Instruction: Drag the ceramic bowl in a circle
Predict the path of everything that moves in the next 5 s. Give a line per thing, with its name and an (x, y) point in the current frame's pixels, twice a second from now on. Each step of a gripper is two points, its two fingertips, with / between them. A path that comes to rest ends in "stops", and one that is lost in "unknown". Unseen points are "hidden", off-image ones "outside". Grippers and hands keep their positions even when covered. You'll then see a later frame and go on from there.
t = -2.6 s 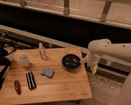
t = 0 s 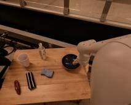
black ceramic bowl: (71, 62) (71, 62) (71, 62) (71, 62) (71, 62) (71, 62) (70, 62) (67, 61) (65, 63) (64, 64) (62, 64)
robot's right gripper: (74, 64)/(87, 72) (74, 65)/(85, 72) (73, 65)/(84, 72) (71, 63)/(81, 68) (70, 63)/(81, 67) (74, 65)/(84, 70) (75, 66)/(81, 69) (75, 66)/(75, 66) (71, 66)/(77, 69) (66, 67)/(78, 70) (66, 69)/(75, 71)

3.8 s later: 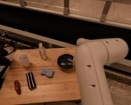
black ceramic bowl: (66, 62) (64, 63) (63, 64) (61, 65) (59, 66) (57, 67) (55, 68) (54, 68) (54, 68) (54, 67) (55, 67)
blue sponge: (47, 73) (47, 73) (46, 73) (45, 73) (44, 73) (43, 74) (42, 74) (41, 74) stops
robot's right gripper: (73, 66)/(77, 68) (67, 66)/(78, 70) (65, 67)/(76, 70) (68, 70)/(73, 71) (69, 70)/(69, 70) (66, 70)/(66, 70) (63, 68)/(63, 68) (64, 67)/(64, 67) (64, 66)/(65, 66) (64, 66)/(66, 66) (63, 66)/(66, 66)

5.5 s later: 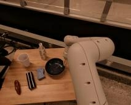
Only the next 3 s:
black ceramic bowl: (55, 67) (56, 65) (56, 66) (57, 65) (58, 63) (64, 62) (71, 60)
robot's right gripper: (63, 66)/(67, 66) (62, 66)/(70, 67) (65, 67)/(67, 67) (65, 67)/(66, 67) (66, 62)/(67, 62) (72, 58)/(72, 58) (81, 60)/(81, 60)

